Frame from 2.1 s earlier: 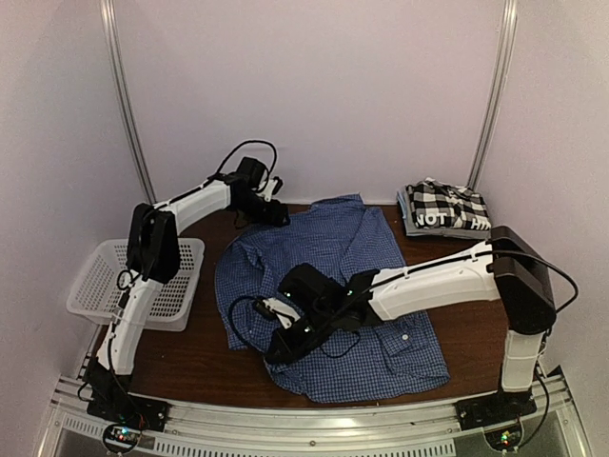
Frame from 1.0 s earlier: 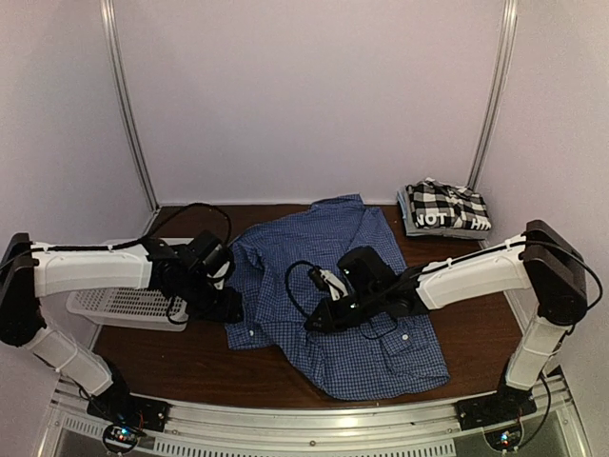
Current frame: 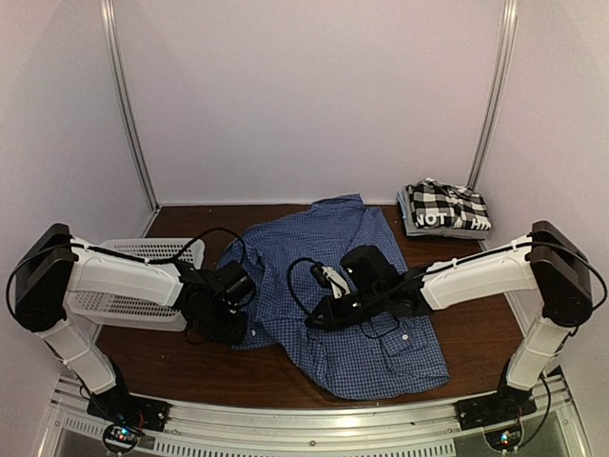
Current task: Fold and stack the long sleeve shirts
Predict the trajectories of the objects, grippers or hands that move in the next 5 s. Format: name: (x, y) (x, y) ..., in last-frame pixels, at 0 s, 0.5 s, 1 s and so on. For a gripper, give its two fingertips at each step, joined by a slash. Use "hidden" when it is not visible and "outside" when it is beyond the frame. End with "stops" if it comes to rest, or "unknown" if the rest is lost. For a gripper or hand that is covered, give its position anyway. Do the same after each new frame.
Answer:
blue checked long sleeve shirt: (337, 298) (337, 295) (335, 291) (332, 290) (326, 290) (328, 286) (336, 280) (343, 281) (348, 285) (351, 291) (353, 298)
robot's left gripper: (230, 337)/(242, 339) (238, 264)/(238, 264) (191, 165)/(192, 165) (199, 142)/(199, 142) (190, 141)/(190, 141) (229, 121)/(230, 121) (291, 112)/(291, 112) (334, 117)/(334, 117) (358, 132)/(358, 132) (367, 141)/(367, 141) (368, 173)/(368, 173)
robot's right gripper: (307, 324)/(307, 324) (304, 324)/(304, 324) (277, 327)/(277, 327) (252, 354)/(252, 354) (233, 356)/(233, 356) (258, 358)/(258, 358) (306, 362)/(306, 362) (333, 370)/(333, 370) (338, 372)/(338, 372) (335, 342)/(364, 343) (393, 196)/(424, 208)

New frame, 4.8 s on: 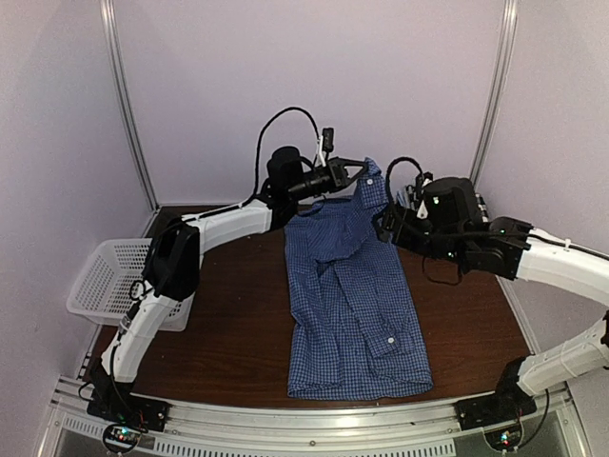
blue checked long sleeve shirt: (353, 298) (353, 298) (353, 299) (355, 298) (356, 297) (356, 299) (355, 302) (351, 302) (346, 297) (343, 293) (343, 292)
robot's left gripper: (368, 166)/(368, 166) (367, 166)/(367, 166) (368, 174)/(368, 174) (330, 178)/(340, 173) (292, 219)/(302, 214) (292, 231)/(302, 228) (292, 235)/(303, 233) (301, 230)/(301, 230) (286, 210)/(292, 208) (281, 216)/(289, 213) (316, 298)/(331, 300)
robot's right gripper: (373, 220)/(405, 232) (377, 203)/(403, 206) (381, 190)/(382, 190) (406, 179)/(406, 179) (416, 161)/(416, 161) (416, 186)/(416, 186) (398, 211)/(399, 211) (361, 239)/(362, 239) (347, 239)/(347, 239) (353, 232)/(354, 232) (363, 197)/(364, 197)

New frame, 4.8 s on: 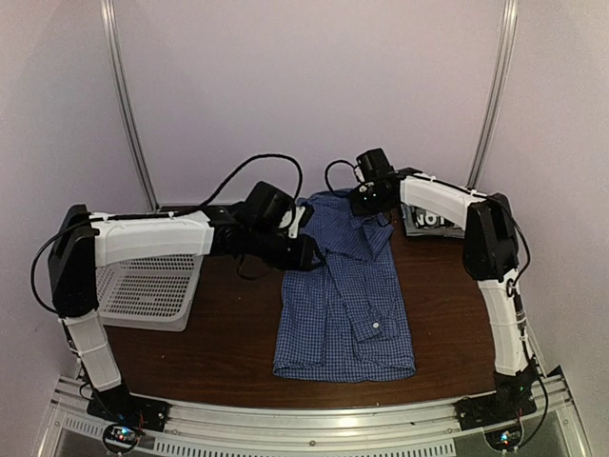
robot's left gripper: (311, 262)/(323, 262) (317, 336)/(332, 340) (316, 351)/(327, 355) (320, 355)/(329, 358) (325, 358)/(325, 358) (332, 350)/(332, 350) (338, 352)/(338, 352) (336, 354)/(349, 360) (303, 276)/(312, 275) (301, 270)/(308, 269) (294, 270)/(302, 270)
robot's right gripper: (360, 208)/(361, 208) (363, 188)/(364, 188) (363, 187)/(364, 187) (362, 188)/(363, 188) (363, 186)/(364, 186) (372, 167)/(373, 167) (381, 163)/(381, 163) (387, 165)/(388, 165) (394, 178)/(396, 178) (396, 172)/(401, 172) (370, 208)/(384, 207)

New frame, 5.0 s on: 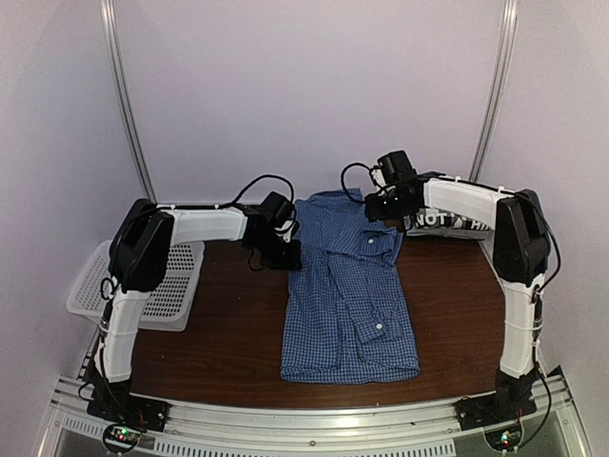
robot's left gripper: (293, 268)/(301, 268) (298, 254)/(306, 253) (299, 256)/(307, 255) (299, 257)/(307, 256) (299, 258)/(307, 258) (299, 256)/(307, 256) (289, 249)/(296, 248) (275, 253)/(282, 252) (274, 260)/(281, 259) (275, 262)/(282, 261) (295, 270)/(302, 270)
robot's right gripper: (367, 213)/(383, 211) (361, 224)/(379, 221) (364, 234)/(376, 233) (362, 239)/(376, 238) (366, 238)/(375, 238) (372, 232)/(372, 232) (352, 207)/(352, 207) (319, 283)/(319, 283) (309, 303)/(309, 303) (304, 316)/(311, 312) (326, 232)/(332, 233)

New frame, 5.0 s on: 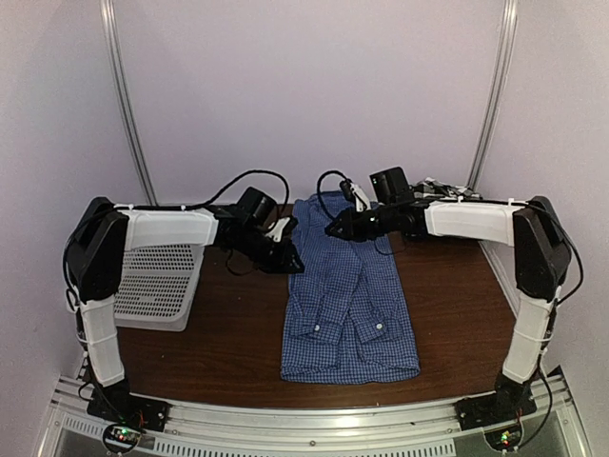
blue checked long sleeve shirt: (345, 293) (345, 293) (345, 293) (344, 295) (336, 299) (327, 303) (326, 303) (326, 302) (323, 299) stops
robot's left gripper: (297, 271)/(303, 270) (299, 289)/(305, 288) (295, 296)/(301, 295) (289, 300)/(294, 300) (276, 305)/(281, 304) (267, 295)/(274, 295) (283, 252)/(289, 251) (284, 255)/(289, 254) (281, 253)/(285, 252) (273, 249)/(278, 248) (264, 246)/(268, 245)
robot's right gripper: (325, 232)/(331, 233) (337, 250)/(341, 252) (342, 250)/(346, 251) (343, 253)/(347, 254) (330, 253)/(335, 254) (311, 242)/(316, 243) (314, 245)/(318, 247) (319, 241)/(323, 243) (323, 260)/(327, 261) (325, 263)/(329, 265) (331, 263)/(336, 265)

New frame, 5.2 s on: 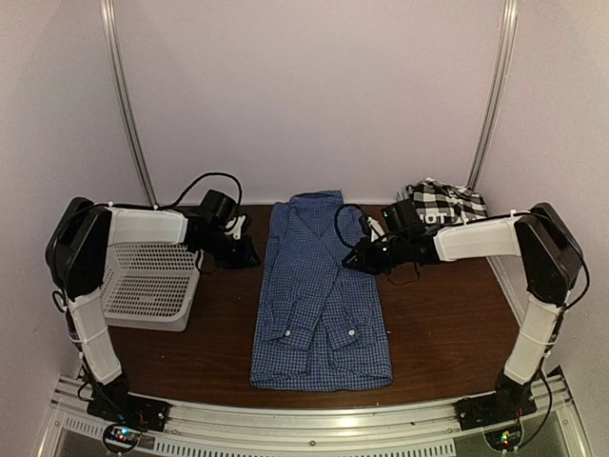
blue checked long sleeve shirt: (320, 297) (320, 297) (320, 297) (320, 297) (320, 297) (319, 293) (318, 288) (318, 254) (319, 250) stops
robot's left gripper: (255, 265)/(261, 264) (250, 308)/(259, 307) (244, 337)/(256, 335) (253, 341)/(265, 339) (262, 343)/(266, 341) (270, 337)/(270, 337) (275, 323)/(275, 323) (276, 268)/(276, 267) (278, 262)/(278, 262) (272, 264)/(280, 252) (258, 256)/(270, 246)
robot's right gripper: (342, 264)/(347, 266) (368, 301)/(377, 304) (375, 336)/(388, 339) (370, 338)/(381, 342) (369, 341)/(376, 344) (368, 337)/(368, 337) (362, 312)/(362, 312) (356, 268)/(356, 268) (362, 258)/(362, 258) (360, 248)/(366, 258) (365, 248)/(379, 258)

